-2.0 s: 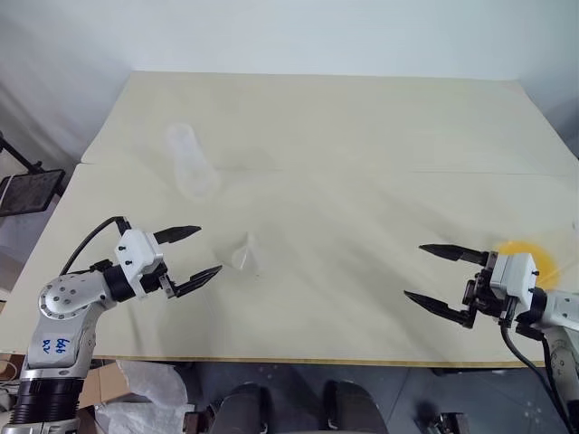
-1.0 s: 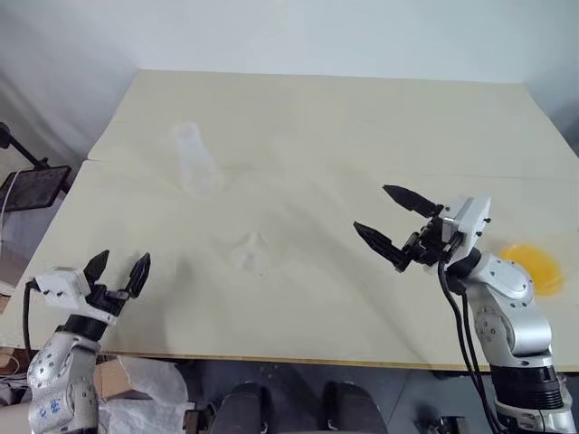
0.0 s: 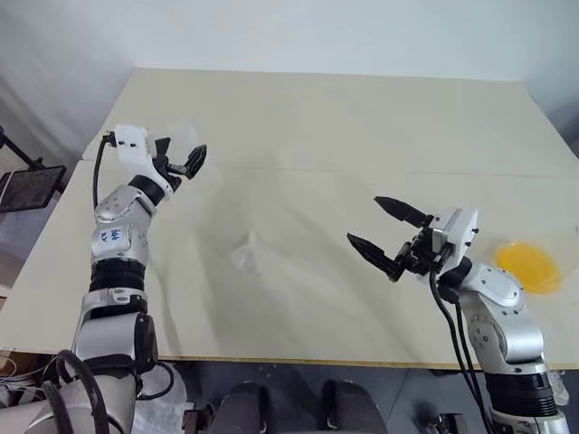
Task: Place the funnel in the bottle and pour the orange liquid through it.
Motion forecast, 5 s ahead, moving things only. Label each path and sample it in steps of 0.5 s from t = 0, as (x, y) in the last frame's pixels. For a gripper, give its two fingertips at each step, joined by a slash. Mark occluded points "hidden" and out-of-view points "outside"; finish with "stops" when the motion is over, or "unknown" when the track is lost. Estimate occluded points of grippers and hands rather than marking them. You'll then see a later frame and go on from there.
translucent plastic flask: (193, 162) (194, 157) (255, 147) (347, 232) (346, 228) (345, 225) stops
clear funnel: (244, 253) (249, 254) (242, 250) hidden hidden (235, 247) (230, 248) (236, 246) (234, 246) (228, 242) (269, 219)
left gripper: (170, 138)/(205, 145) (167, 137)/(201, 138) (241, 129)/(268, 146) (358, 207)/(365, 236) (344, 191)/(349, 228) (305, 179)/(312, 221) (196, 215)/(215, 247) (142, 255)/(169, 279) (204, 232)/(225, 253) (225, 232)/(232, 240) (266, 213)/(270, 218)
right gripper: (374, 198)/(346, 234) (376, 197)/(346, 233) (411, 207)/(376, 241) (470, 246)/(424, 279) (466, 237)/(420, 270) (451, 228)/(409, 264) (393, 231)/(373, 278) (367, 238)/(356, 289) (382, 242)/(364, 287) (396, 247)/(373, 289) (443, 238)/(405, 272)

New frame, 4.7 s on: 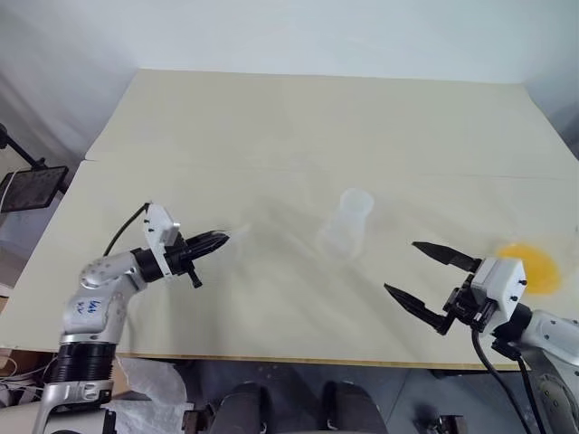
clear funnel: (230, 242) (295, 203) (335, 186) (347, 190) (359, 193) (361, 194) (358, 194) stops
clear glass conical flask: (545, 256) (540, 252) (537, 251) (541, 253) (545, 255) (546, 256) (544, 254) (545, 254) (548, 251) (511, 210) (429, 189)
left gripper: (225, 232)/(229, 237) (293, 200)/(297, 205) (333, 184)/(338, 190) (342, 172)/(352, 185) (352, 160)/(365, 181) (272, 190)/(282, 223) (258, 205)/(270, 240) (261, 208)/(274, 244) (264, 210)/(277, 246) (266, 206)/(280, 243) (273, 205)/(288, 242)
right gripper: (412, 243)/(384, 284) (464, 234)/(419, 264) (491, 227)/(436, 251) (470, 224)/(419, 252) (448, 221)/(402, 253) (543, 246)/(487, 265) (577, 246)/(558, 263) (577, 223)/(576, 234) (577, 206)/(573, 213) (540, 175)/(506, 181) (452, 145)/(418, 169)

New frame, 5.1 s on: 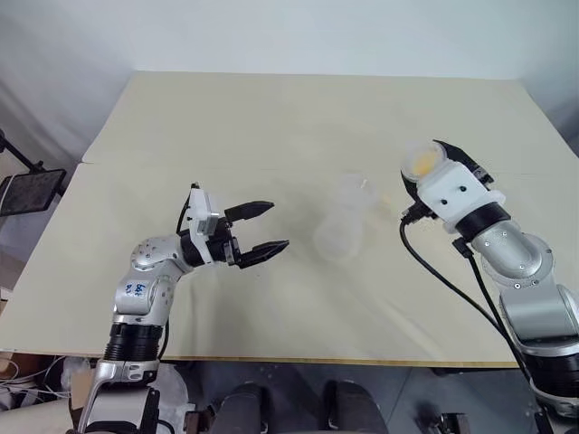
clear glass conical flask: (412, 187) (426, 161) (432, 142) (432, 135) (438, 127) (441, 123) (441, 120) (442, 119) (445, 119) stops
left gripper: (274, 204)/(289, 241) (281, 207)/(296, 247) (287, 208)/(301, 248) (287, 205)/(302, 245) (288, 202)/(303, 243) (289, 201)/(305, 242) (289, 201)/(306, 241) (291, 201)/(308, 241) stops
right gripper: (433, 140)/(402, 168) (408, 134)/(388, 173) (389, 132)/(378, 178) (383, 134)/(378, 179) (385, 131)/(381, 177) stops

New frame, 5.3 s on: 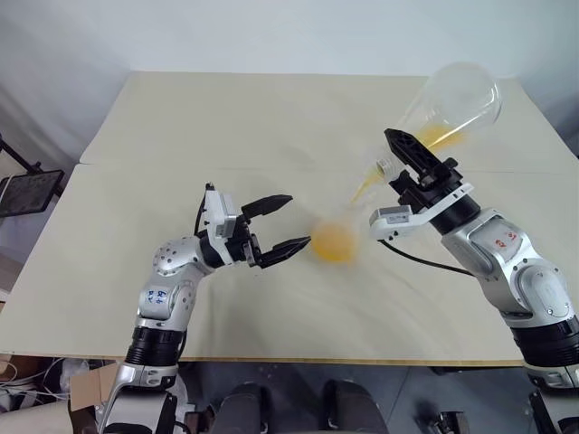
clear glass conical flask: (446, 115) (447, 113) (448, 112) (447, 113) (447, 113) (447, 114) (448, 113) (450, 111) (445, 116) (443, 147) (526, 183)
right gripper: (385, 129)/(386, 178) (385, 128)/(387, 177) (385, 128)/(387, 176) (385, 129)/(387, 177) (384, 130)/(387, 178) (384, 130)/(387, 178) (384, 130)/(387, 178) (386, 128)/(388, 176) (386, 128)/(384, 178) (416, 137)/(400, 177) (557, 146)/(527, 145)

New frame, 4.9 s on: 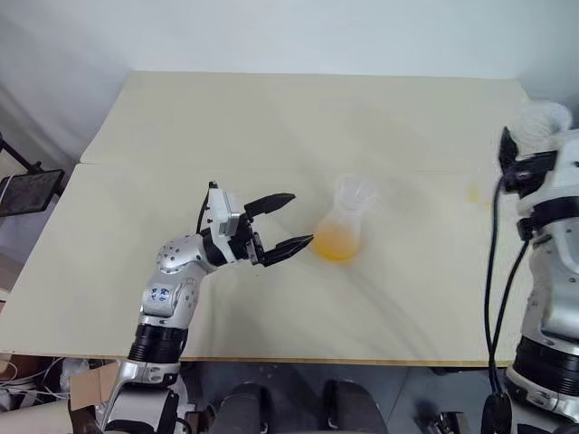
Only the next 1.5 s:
clear glass conical flask: (516, 163) (543, 228) (540, 239) (541, 242)
right gripper: (546, 129)/(506, 127) (577, 185)/(567, 188) (577, 199)/(569, 203) (577, 204)/(577, 207)

